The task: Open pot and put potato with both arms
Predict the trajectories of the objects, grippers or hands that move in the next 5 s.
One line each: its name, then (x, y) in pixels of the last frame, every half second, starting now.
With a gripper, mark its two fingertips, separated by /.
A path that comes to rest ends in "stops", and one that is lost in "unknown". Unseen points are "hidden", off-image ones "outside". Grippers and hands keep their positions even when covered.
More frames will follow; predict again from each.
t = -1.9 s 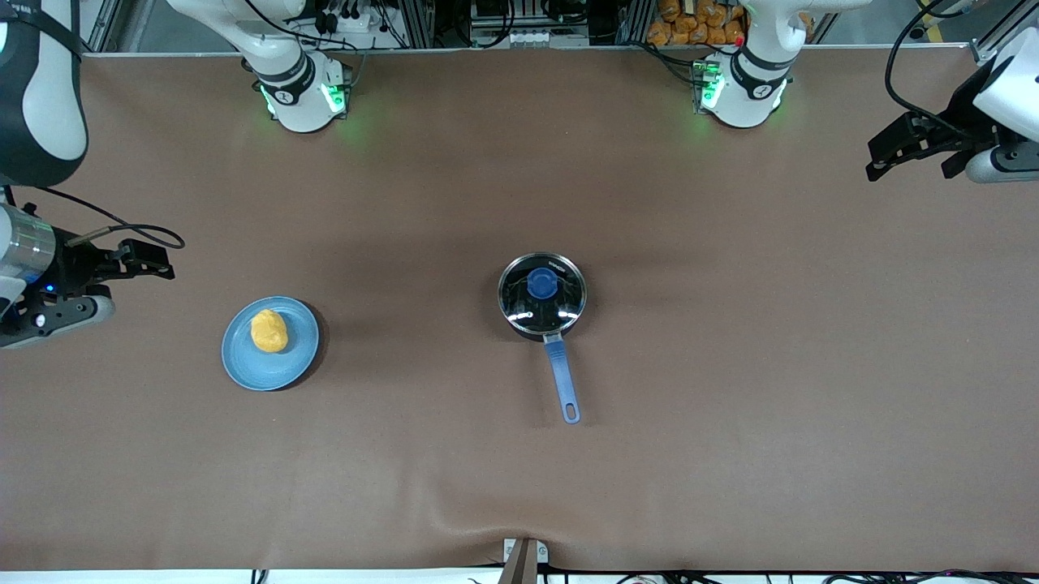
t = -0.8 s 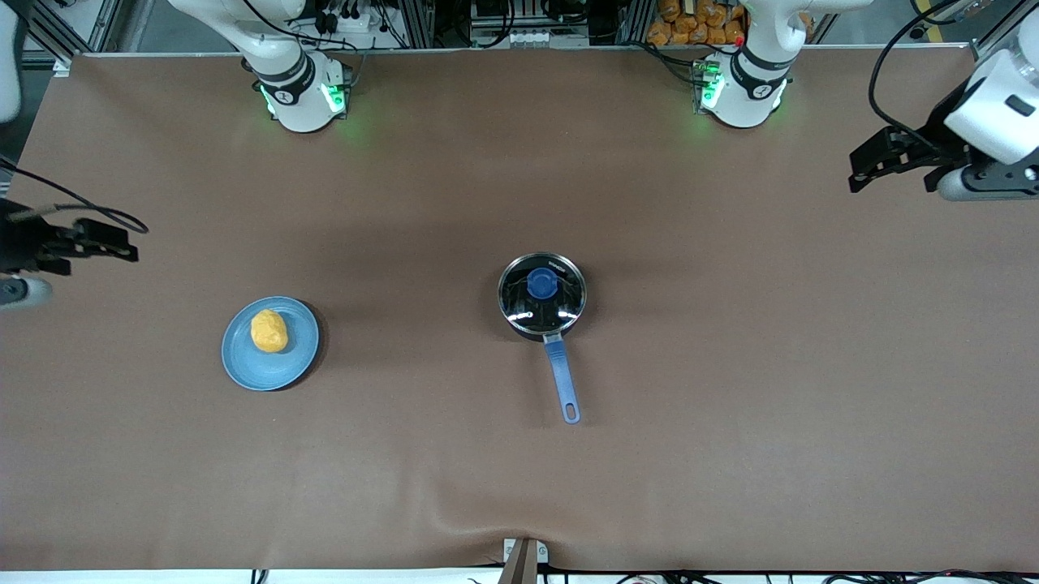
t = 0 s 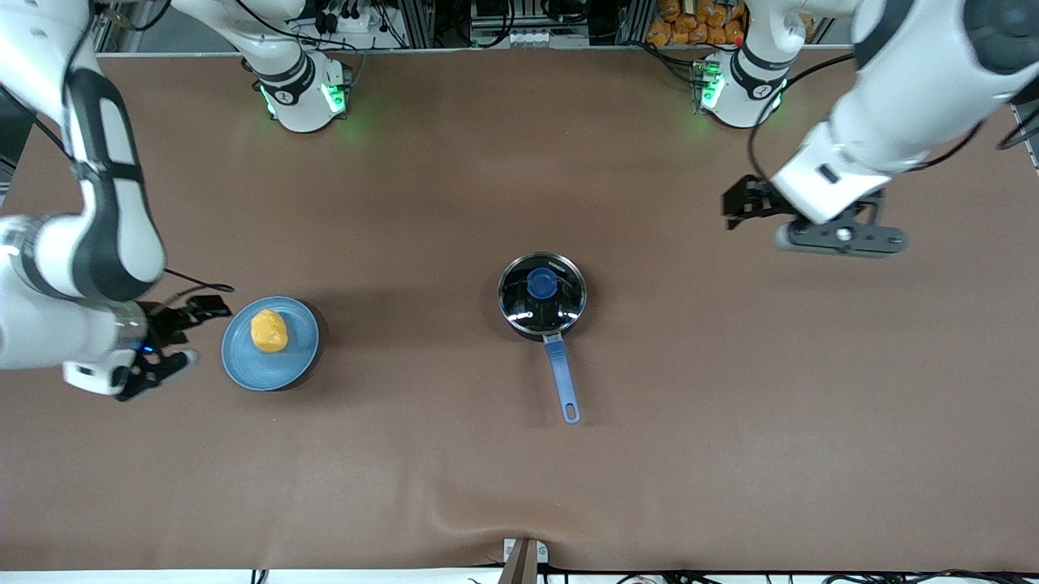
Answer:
yellow potato: (270, 331) (270, 334) (271, 336) (273, 345) (275, 355) (278, 365) (314, 362) (346, 355) (380, 345) (440, 319) (510, 303)
glass lid with blue knob: (542, 294) (542, 294) (542, 294) (542, 294) (542, 294) (542, 294) (542, 294) (544, 294) (548, 298) (634, 311) (717, 322)
robot's left gripper: (729, 225)/(792, 230) (646, 244)/(706, 250) (549, 260)/(603, 258) (526, 284)/(574, 279) (521, 280)/(567, 276) (522, 280)/(568, 276) (522, 281)/(567, 277) (527, 285)/(559, 282) (531, 290)/(561, 287) (612, 302)/(646, 295) (706, 315)/(741, 310)
robot's right gripper: (187, 337)/(227, 312) (238, 347)/(272, 322) (251, 345)/(282, 321) (257, 343)/(282, 324) (258, 349)/(277, 334) (267, 369)/(289, 353) (300, 369)/(324, 354) (337, 359)/(361, 346) (368, 346)/(394, 336) (420, 320)/(447, 313) (497, 294)/(525, 289)

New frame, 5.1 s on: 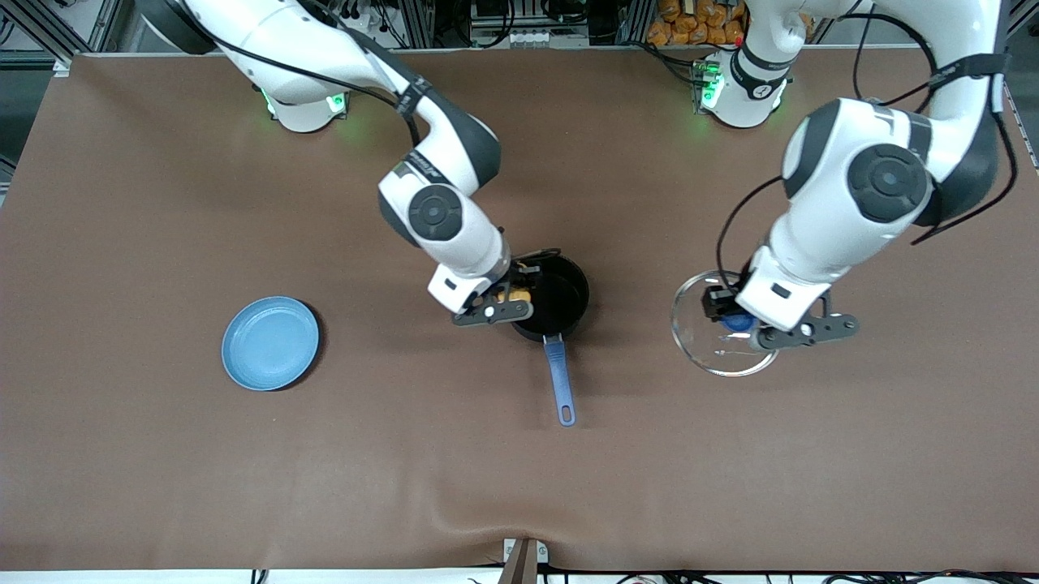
yellow potato: (518, 302) hidden hidden hidden hidden (545, 302) stops
glass lid with blue knob: (726, 323) (744, 326) (750, 330) stops
robot's left gripper: (714, 316)/(749, 311) (750, 320)/(782, 314) (743, 328)/(772, 322) (736, 323)/(764, 319) (745, 329)/(772, 325) (762, 341)/(808, 336) (858, 295)/(921, 286) (895, 225)/(963, 215) (896, 188)/(965, 179) (891, 177)/(960, 168) (887, 177)/(956, 167)
robot's right gripper: (502, 294)/(530, 289) (528, 293)/(555, 290) (531, 303)/(556, 300) (535, 301)/(560, 298) (535, 301)/(560, 298) (529, 302)/(565, 299) (518, 317)/(564, 313) (375, 322)/(430, 321) (218, 330)/(279, 319) (114, 286)/(181, 278) (54, 271)/(119, 261)

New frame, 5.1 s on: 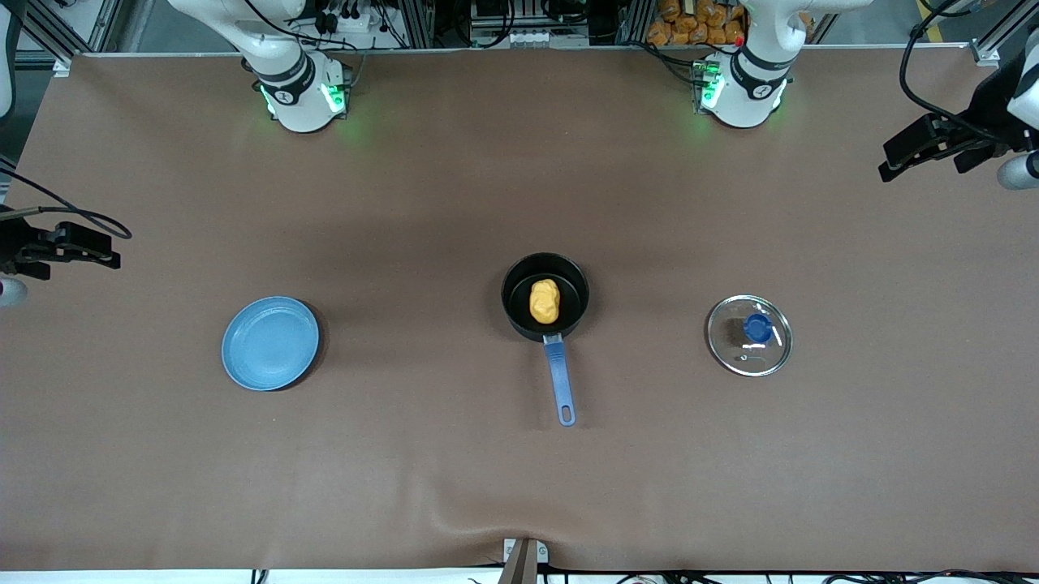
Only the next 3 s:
robot's left gripper: (884, 176)/(953, 168) (864, 193)/(931, 185) (855, 205)/(922, 198) (859, 205)/(926, 197) stops
robot's right gripper: (52, 272)/(117, 262) (51, 261)/(122, 250) (51, 249)/(123, 239) (51, 242)/(124, 232) (56, 242)/(128, 231) (32, 234)/(108, 224) (18, 235)/(91, 225)

